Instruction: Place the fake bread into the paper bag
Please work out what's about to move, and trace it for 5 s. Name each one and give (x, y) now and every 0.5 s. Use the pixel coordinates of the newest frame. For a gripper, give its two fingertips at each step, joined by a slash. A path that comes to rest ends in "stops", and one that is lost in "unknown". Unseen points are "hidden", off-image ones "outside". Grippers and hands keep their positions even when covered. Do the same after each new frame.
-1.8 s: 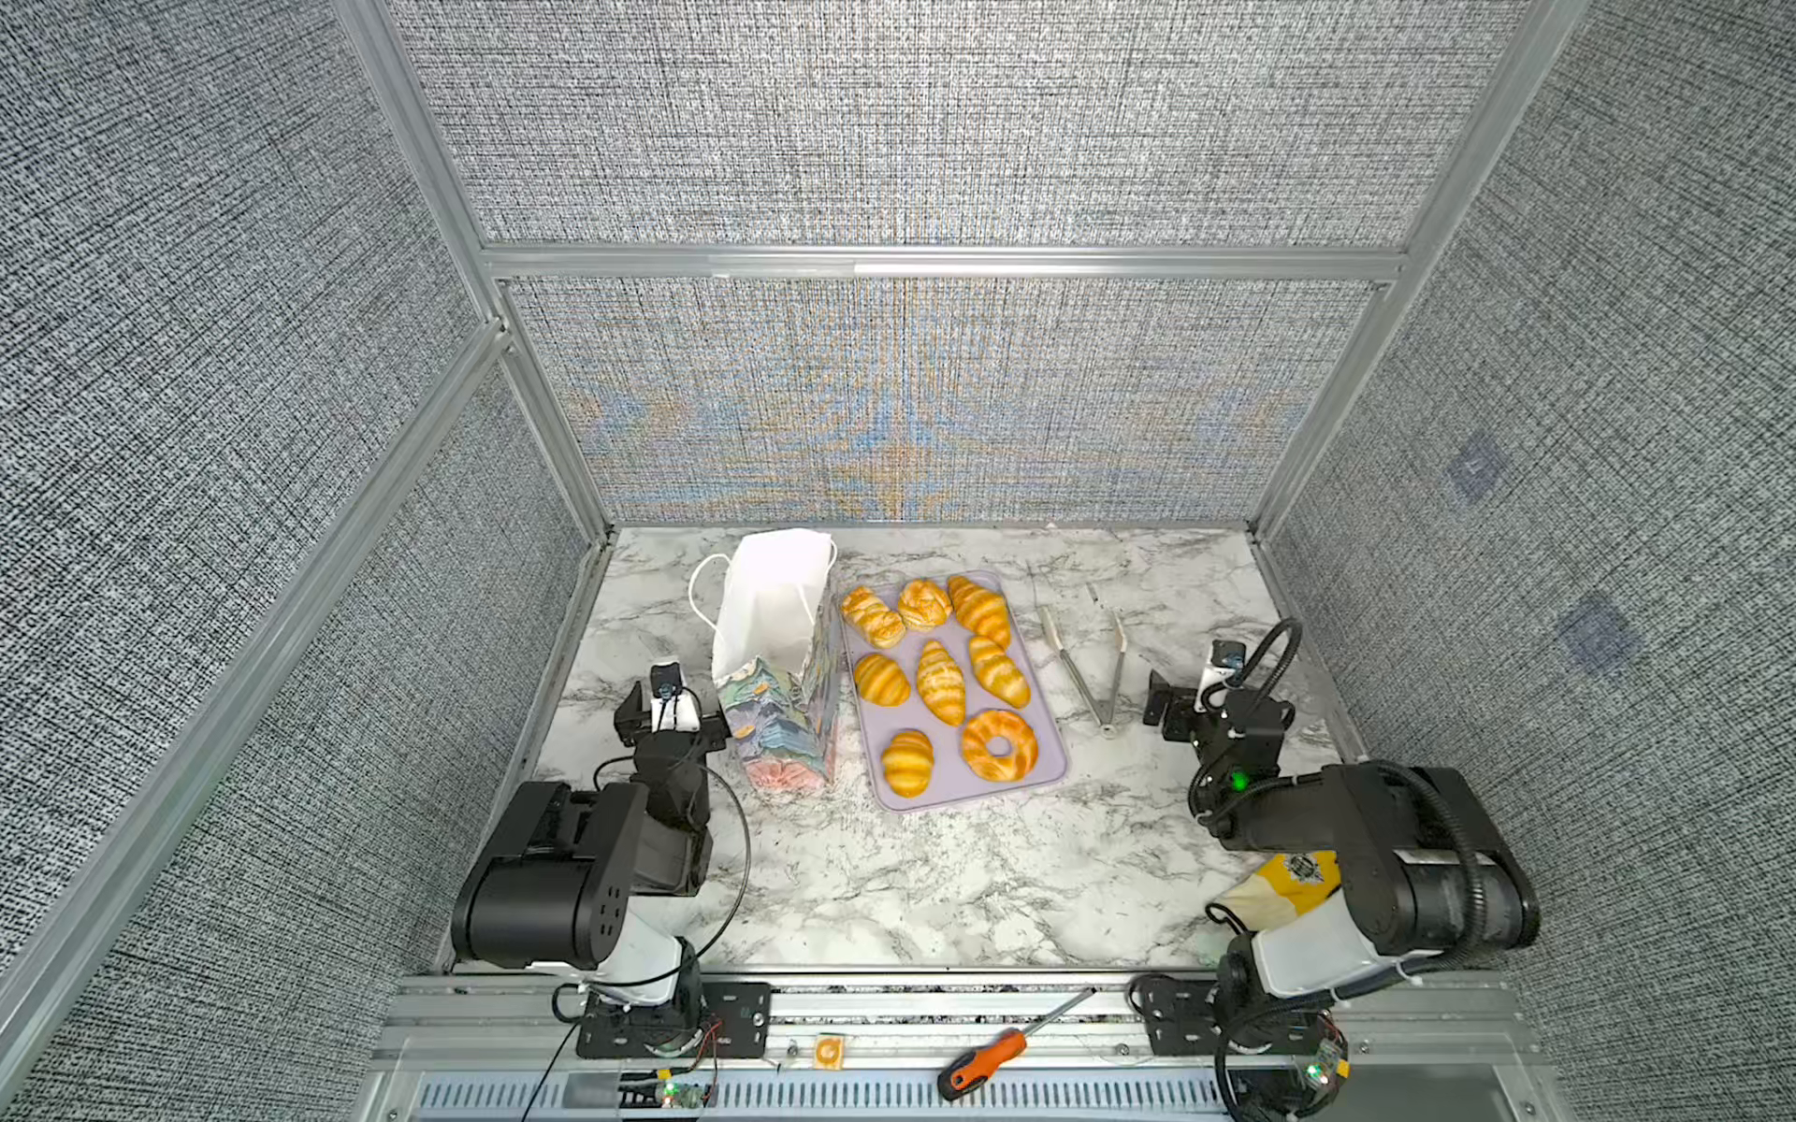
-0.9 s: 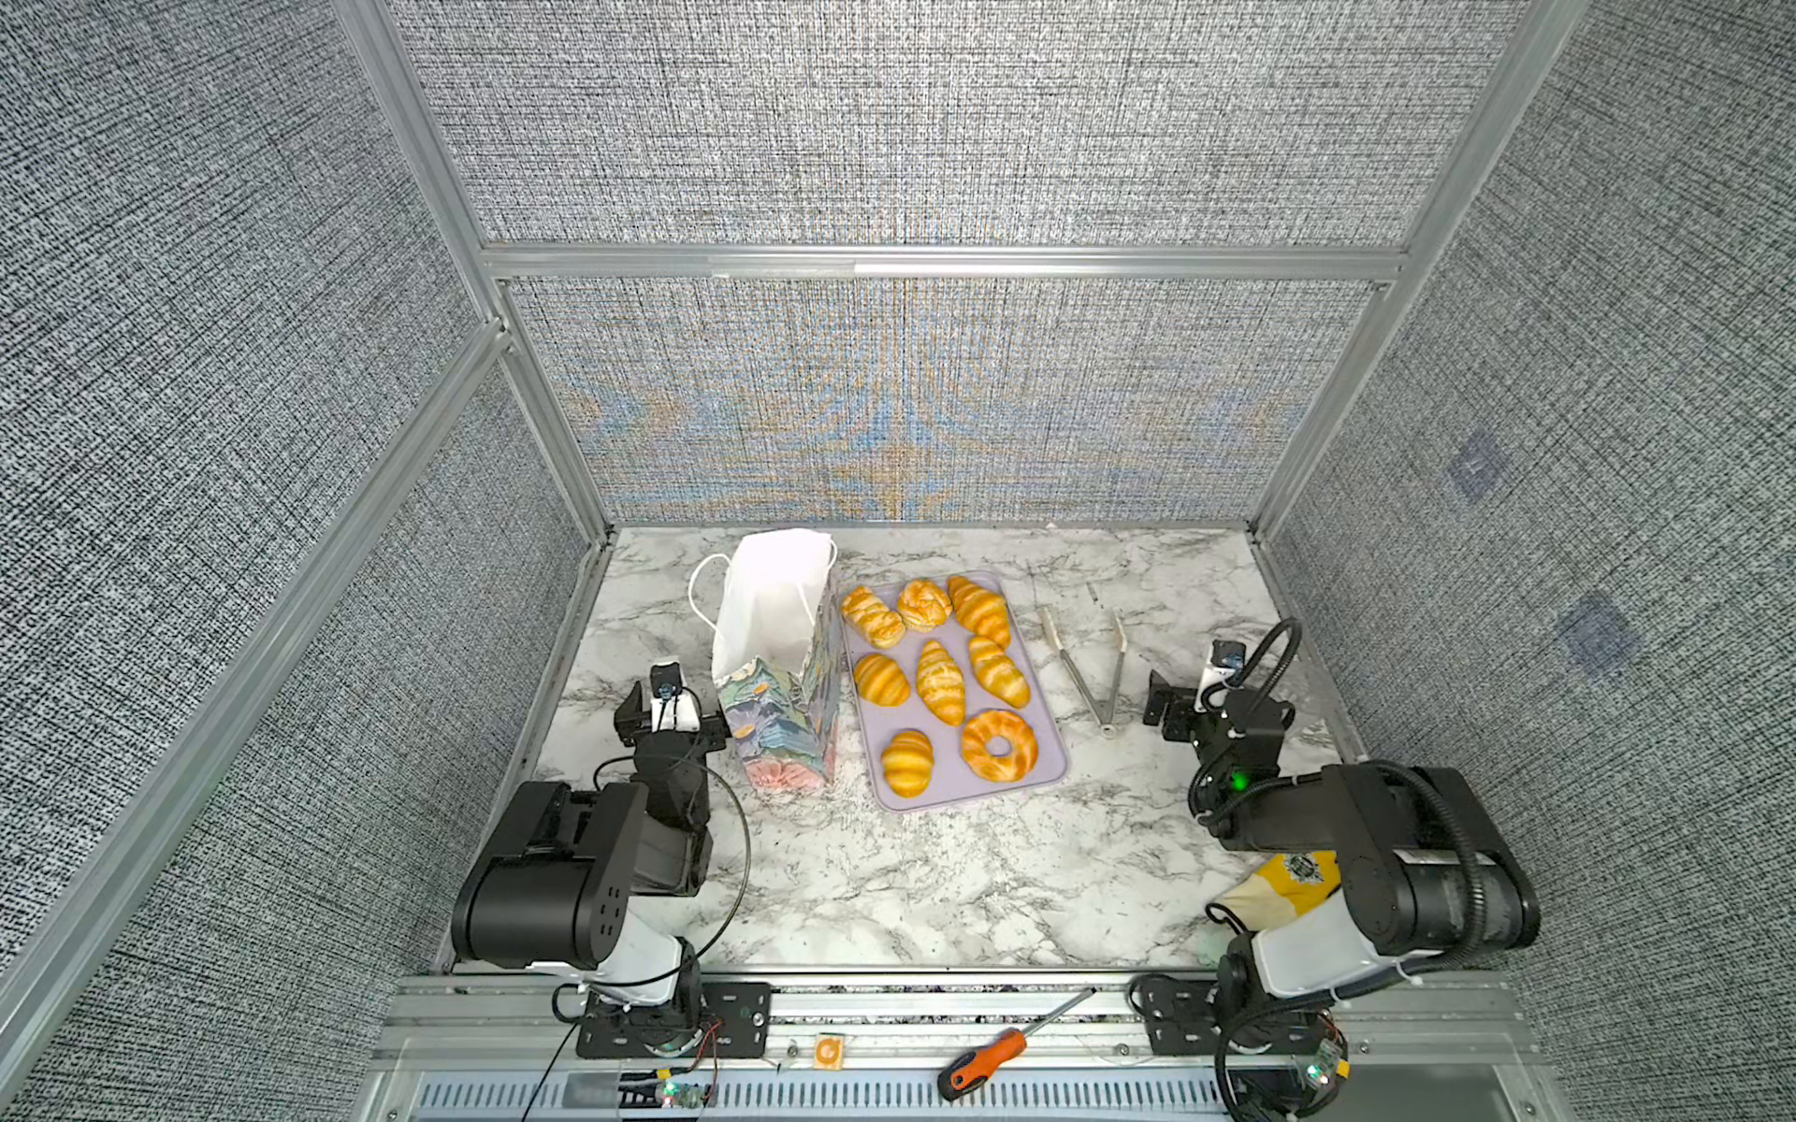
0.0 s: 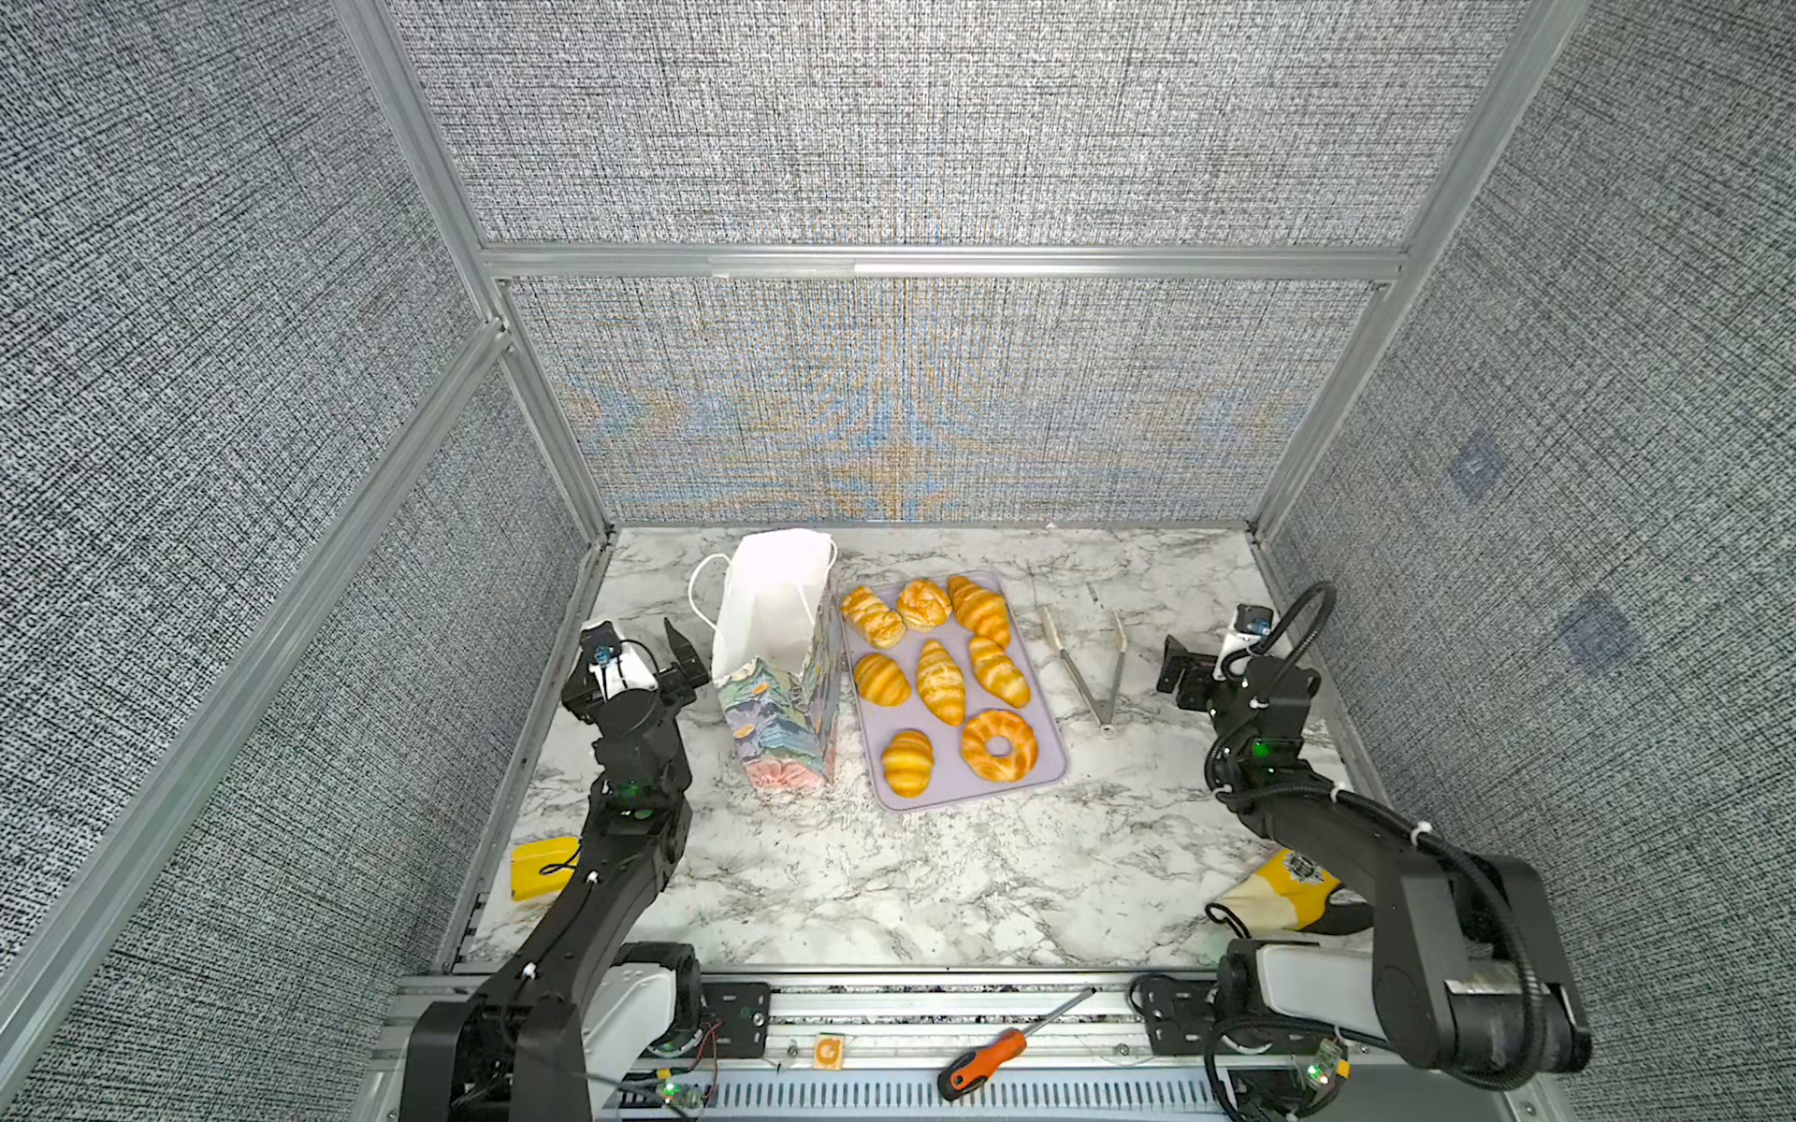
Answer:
patterned paper bag: (780, 656) (780, 656) (780, 656) (780, 656) (780, 656) (780, 656) (780, 654) (773, 631) (769, 612) stops
left gripper: (592, 626)/(668, 617) (570, 592)/(648, 586) (624, 584)/(692, 582) (665, 589)/(719, 590) (698, 603)/(735, 606) (719, 607)/(740, 609) (728, 605)/(739, 605) (722, 581)/(734, 581) (719, 559)/(730, 559) stops
right gripper: (1167, 637)/(1226, 640) (1162, 642)/(1221, 645) (1162, 628)/(1221, 631) (1160, 624)/(1219, 626) (1157, 625)/(1216, 628) (1155, 629)/(1212, 632) (1151, 633)/(1208, 636) (1148, 641)/(1204, 643) (1146, 649)/(1202, 652) (1137, 651)/(1191, 652) (1125, 651)/(1177, 651)

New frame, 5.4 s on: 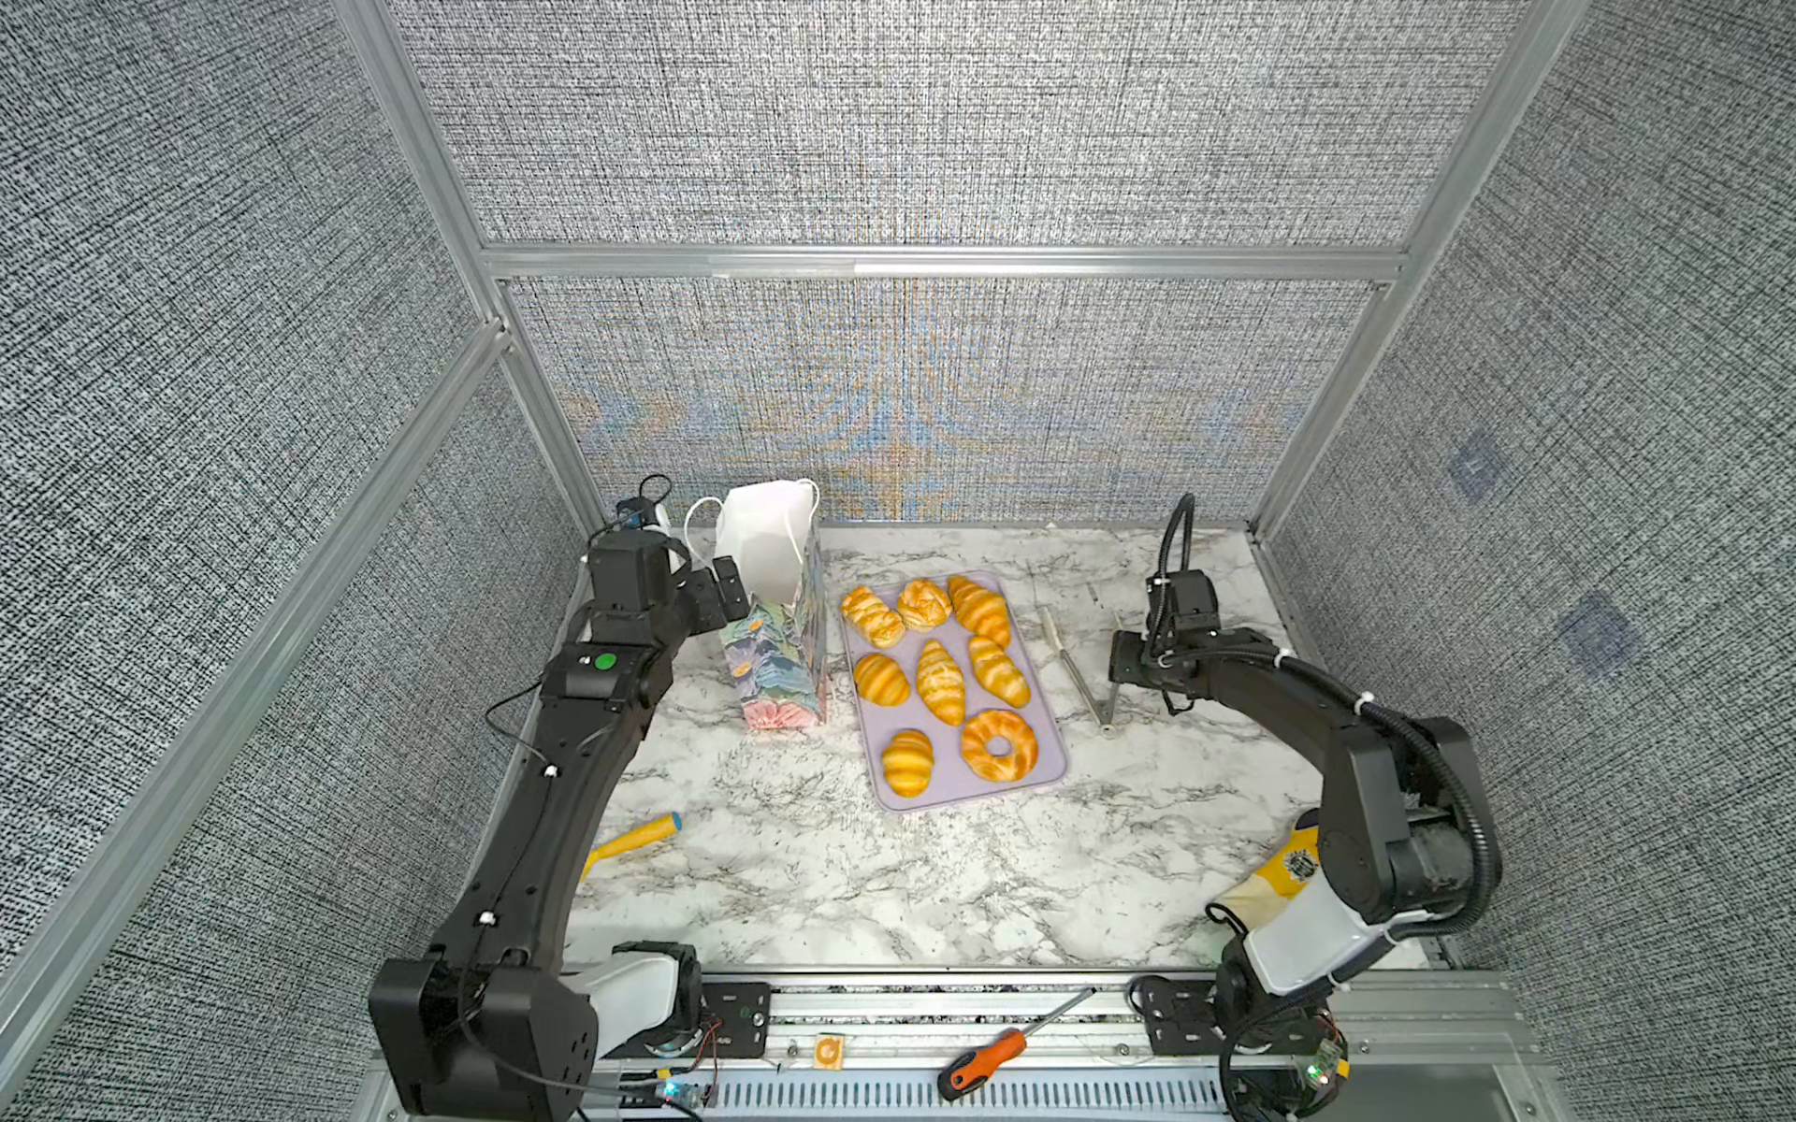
cream kitchen tongs: (1086, 654) (1089, 652) (1092, 650) (1094, 643) (1094, 615) (1094, 588) (1090, 562) (1072, 548) stops
left gripper: (682, 558)/(732, 558) (700, 565)/(751, 560) (718, 572)/(771, 562) (749, 573)/(802, 562) (833, 550)/(881, 551) (918, 526)/(961, 541) (993, 511)/(1030, 536) (1028, 525)/(1055, 546) (1047, 532)/(1069, 550) (1063, 539)/(1074, 550) (1066, 541)/(1075, 550)
right gripper: (1111, 651)/(1159, 651) (1111, 664)/(1153, 663) (1111, 677)/(1147, 675) (1111, 682)/(1141, 679) (1110, 655)/(1133, 650) (1109, 628)/(1126, 621) (1104, 601)/(1115, 593) (1086, 585)/(1094, 580) (1076, 585)/(1085, 579) stops

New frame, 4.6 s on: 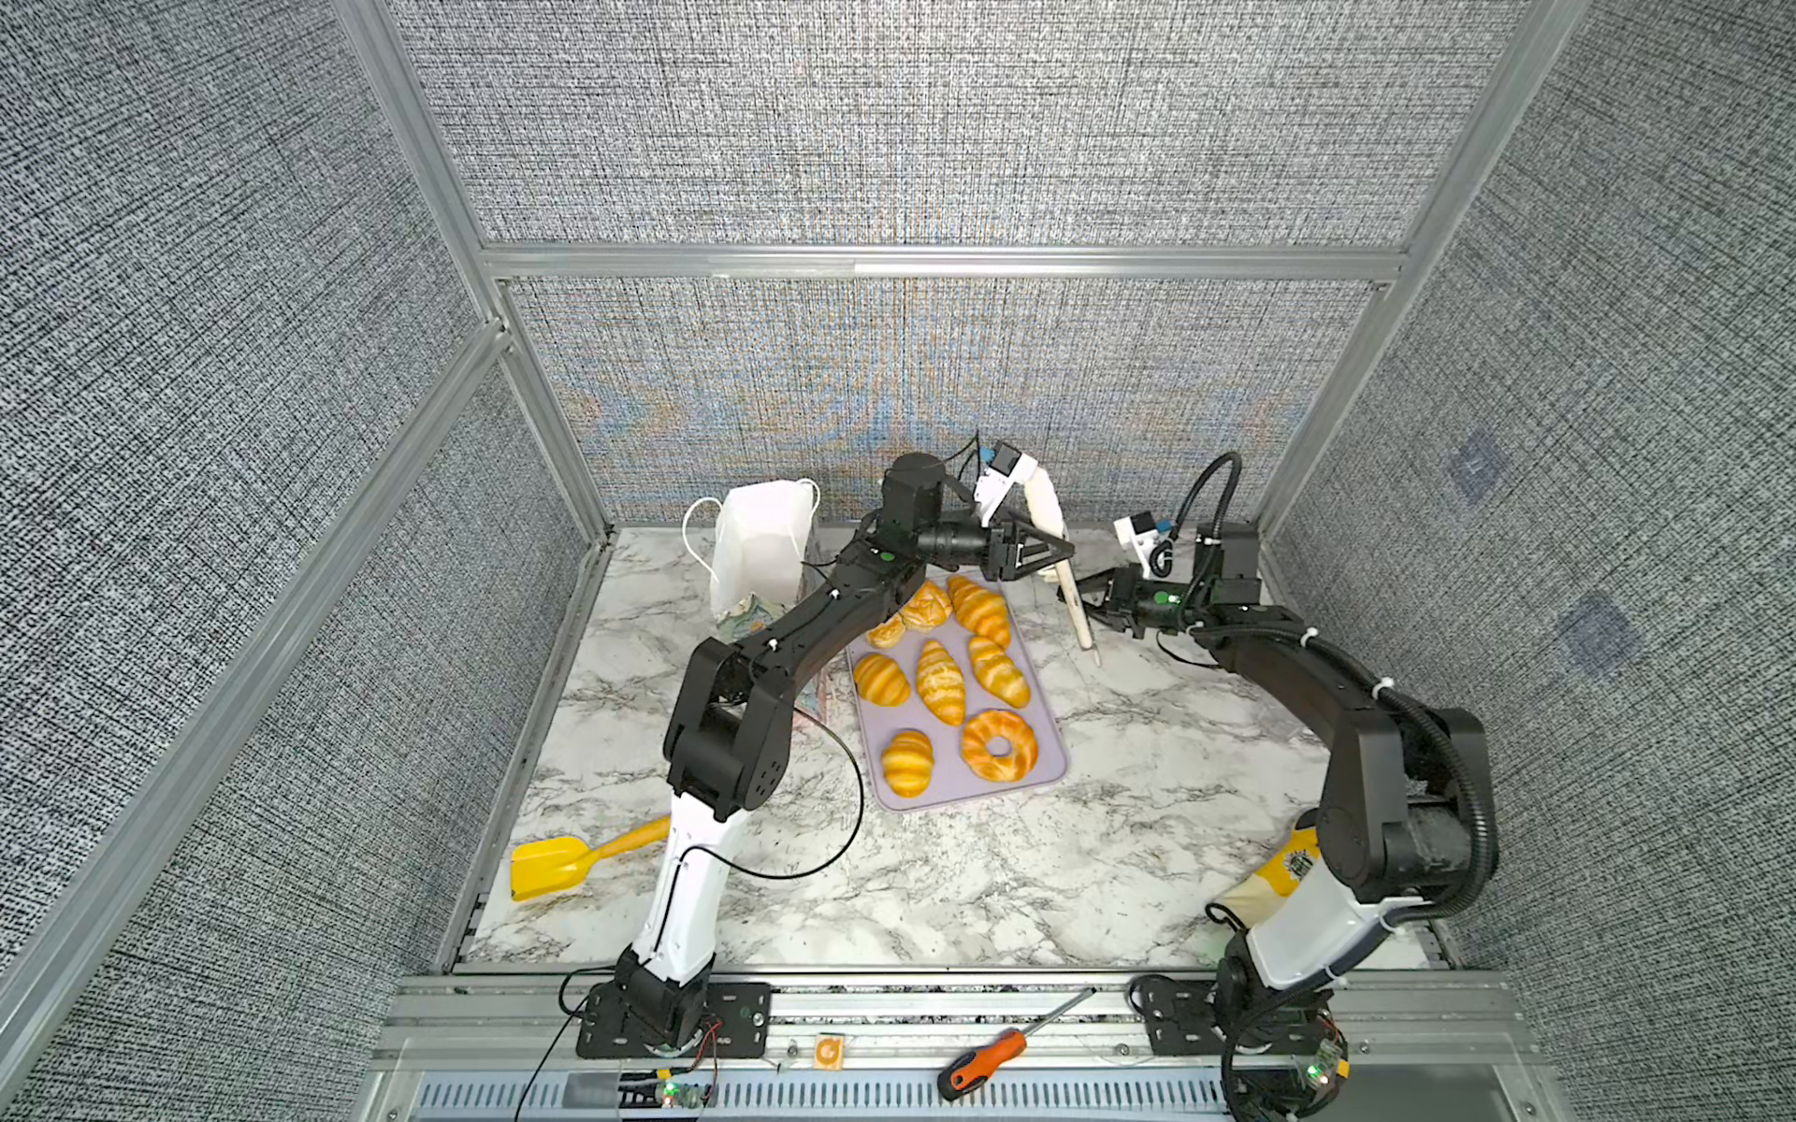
cream kitchen tongs: (1061, 547) (1061, 547) (1064, 547) (1064, 547) (1069, 545) (1079, 549) (1089, 557) (1092, 560) (1094, 563) (1106, 574) (1119, 590)

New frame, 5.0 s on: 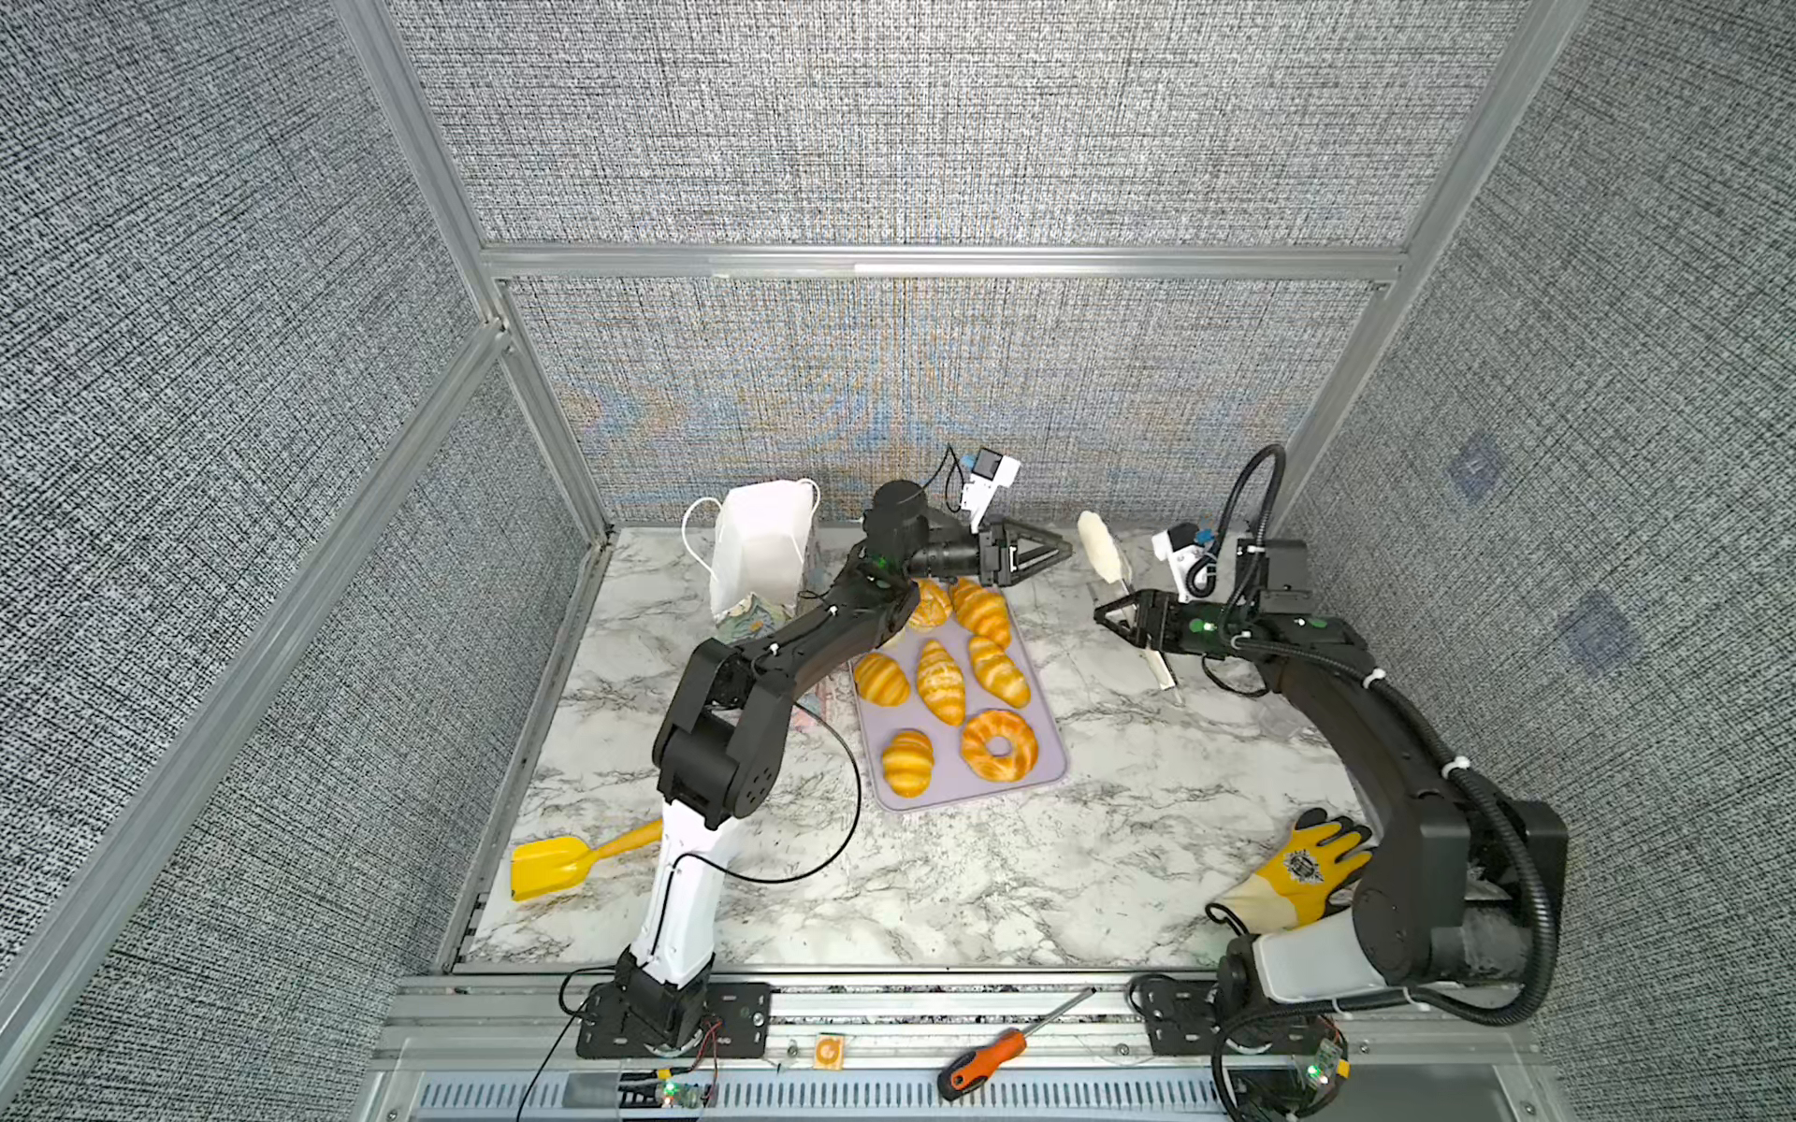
cream kitchen tongs: (1120, 592) (1118, 621) (1112, 656) (1090, 698) (1063, 700) (1052, 690) (1042, 680) (1033, 676) (1032, 674) stops
striped oblong bread roll: (999, 670) (999, 670) (999, 670) (999, 670) (999, 670) (999, 670) (999, 670) (997, 669) (997, 660) (999, 649) (996, 629)
left gripper: (1058, 536)/(1075, 553) (1034, 549)/(1059, 566) (1005, 562)/(1038, 578) (959, 578)/(999, 591) (911, 588)/(955, 595) (863, 588)/(911, 589) (804, 593)/(853, 591) (747, 606)/(802, 601) (720, 609)/(776, 603) (706, 604)/(762, 599) (691, 591)/(748, 586)
right gripper: (1094, 611)/(1111, 600) (1094, 641)/(1116, 626) (1090, 675)/(1116, 658) (1068, 712)/(1097, 695) (1042, 710)/(1073, 693) (1029, 702)/(1060, 686) (1022, 698)/(1052, 681) (1015, 698)/(1042, 681) (1014, 695)/(1038, 679) (1015, 689)/(1038, 675) (1017, 676)/(1038, 662)

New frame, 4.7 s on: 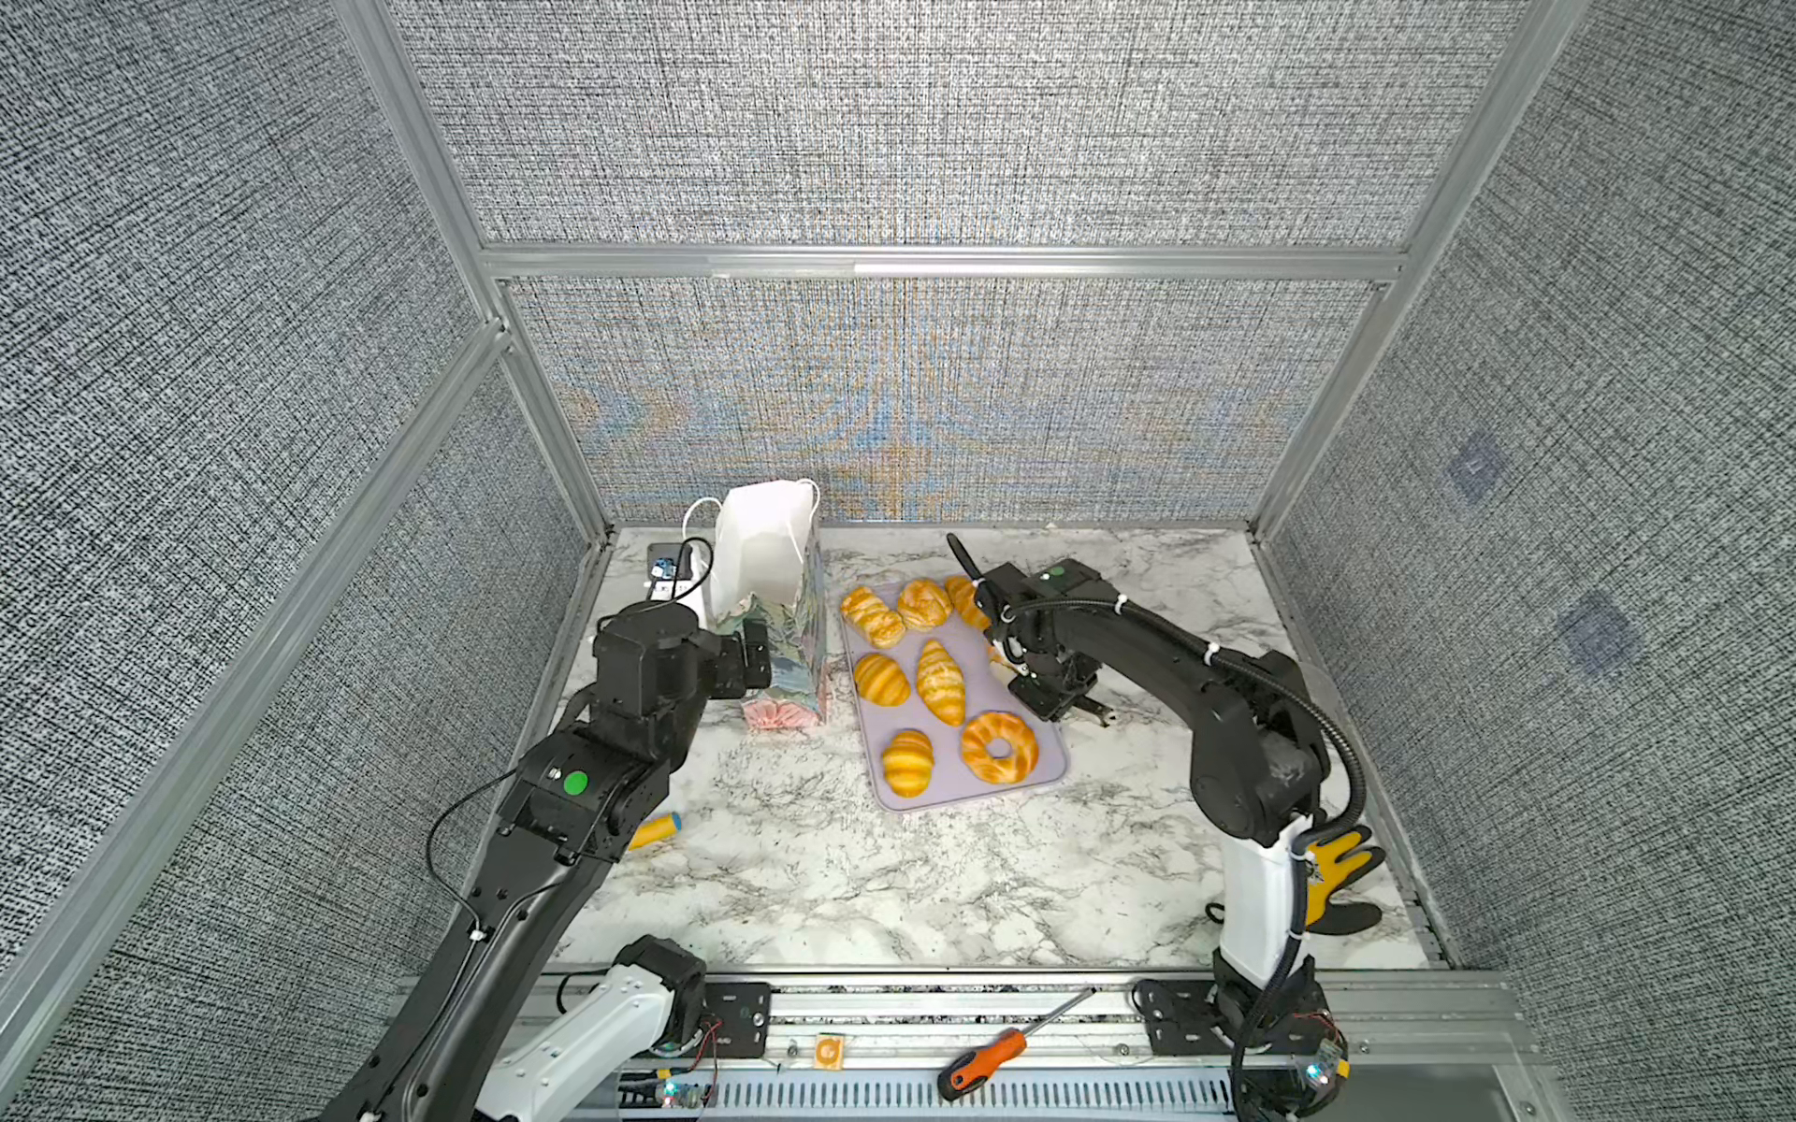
cream kitchen tongs: (1036, 670) (1037, 656) (1038, 642) (995, 622) (944, 606) (879, 594) (818, 586) (818, 582) (826, 581) stops
striped oblong bread roll: (999, 645) (995, 621) (991, 597) (937, 567) (877, 539) (812, 523) (758, 517) (763, 518) stops
left gripper: (702, 603)/(758, 597) (686, 585)/(744, 581) (671, 567)/(730, 564) (666, 564)/(724, 561) (663, 568)/(720, 565) (667, 571)/(720, 569) (678, 573)/(723, 574) (700, 574)/(730, 577) (720, 568)/(736, 572) (728, 557)/(739, 562) (729, 546)/(741, 552)
right gripper: (1016, 687)/(1038, 673) (1017, 670)/(1038, 656) (1019, 654)/(1038, 640) (974, 641)/(993, 627) (922, 636)/(939, 622) (858, 629)/(874, 615) (798, 621)/(815, 607) (800, 615)/(817, 601) (809, 611)/(826, 597) stops

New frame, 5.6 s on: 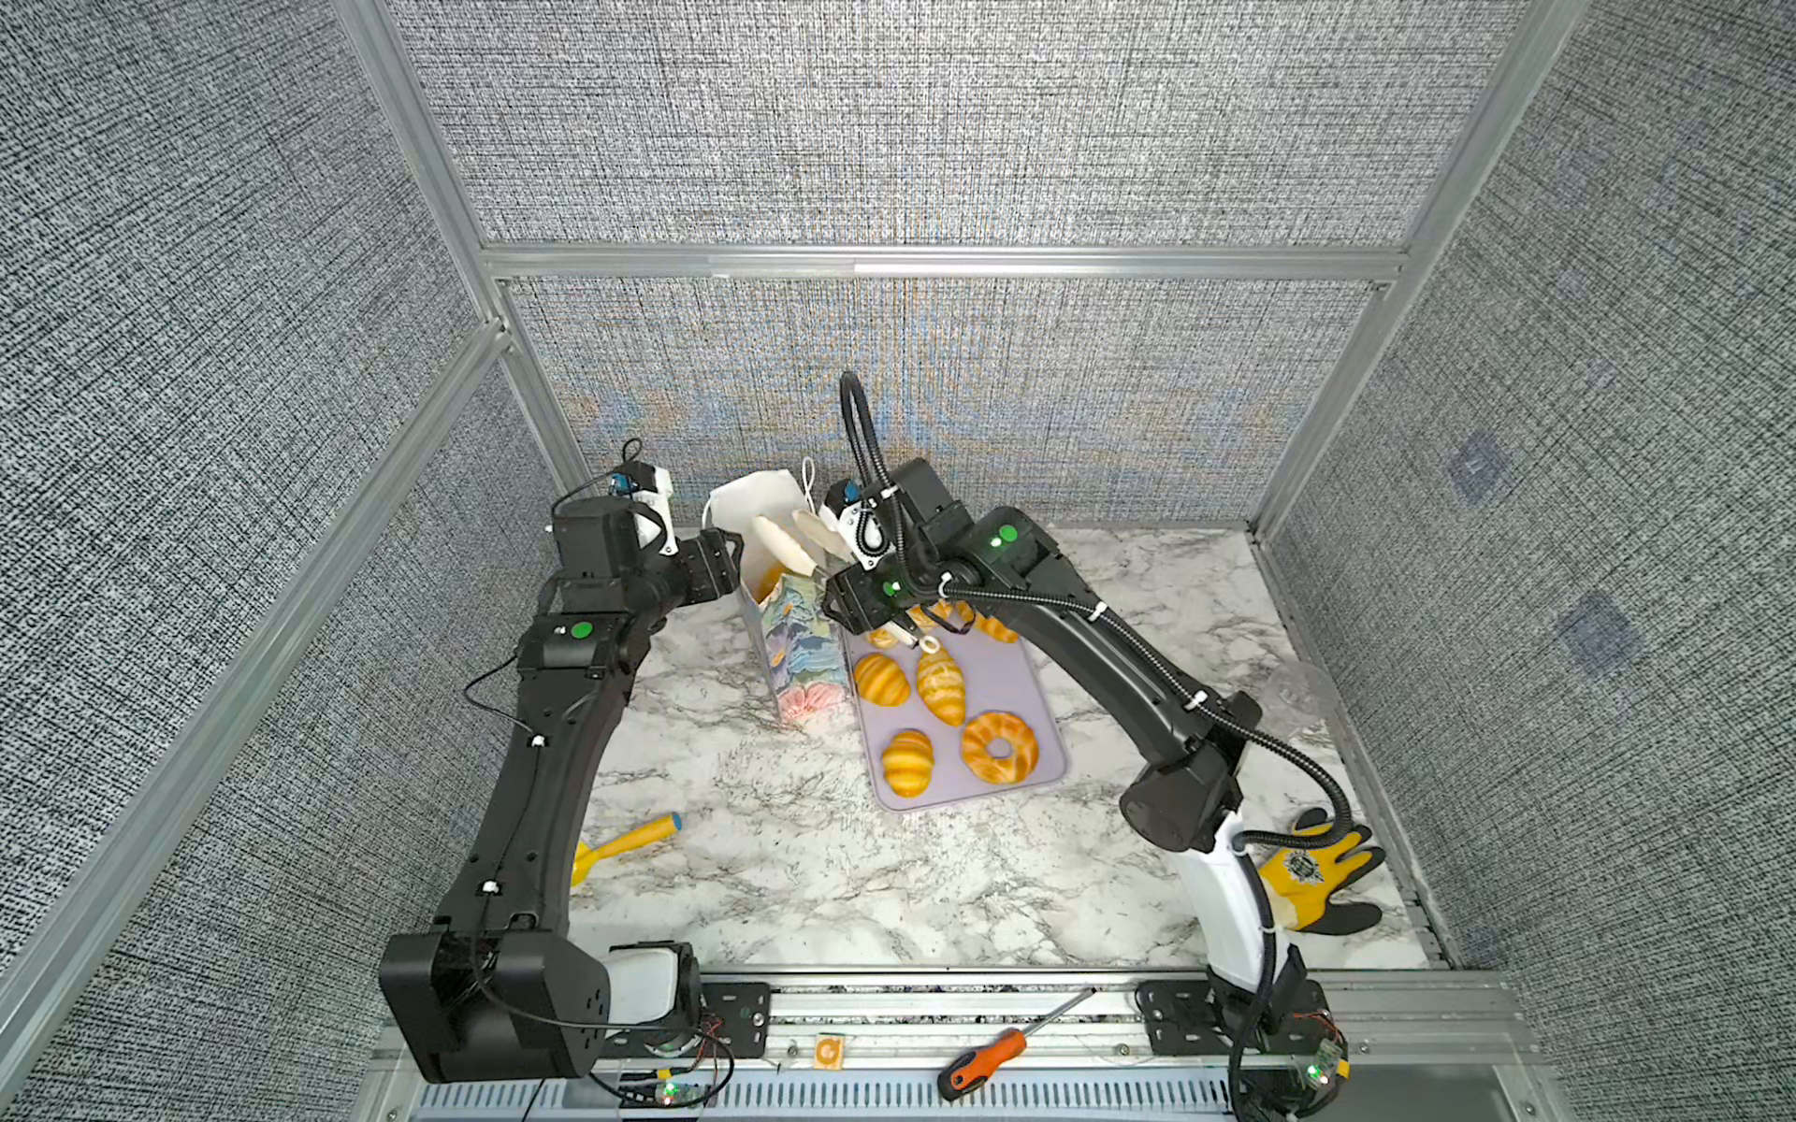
cream kitchen tongs: (839, 575) (858, 572) (939, 617) (1055, 698) (1053, 708) (1051, 718) (1050, 722) (1054, 702) stops
left gripper: (727, 530)/(738, 536) (715, 537)/(739, 543) (709, 562)/(751, 562) (744, 592)/(789, 589) (759, 615)/(805, 611) (774, 638)/(821, 633) (786, 656)/(834, 651) stops
right gripper: (819, 603)/(848, 583) (838, 603)/(869, 583) (916, 643)/(950, 621) (1027, 710)/(1064, 690) (1026, 720)/(1061, 700) (1025, 730)/(1058, 710) (1025, 734)/(1056, 714) (1029, 714)/(1058, 696) stops

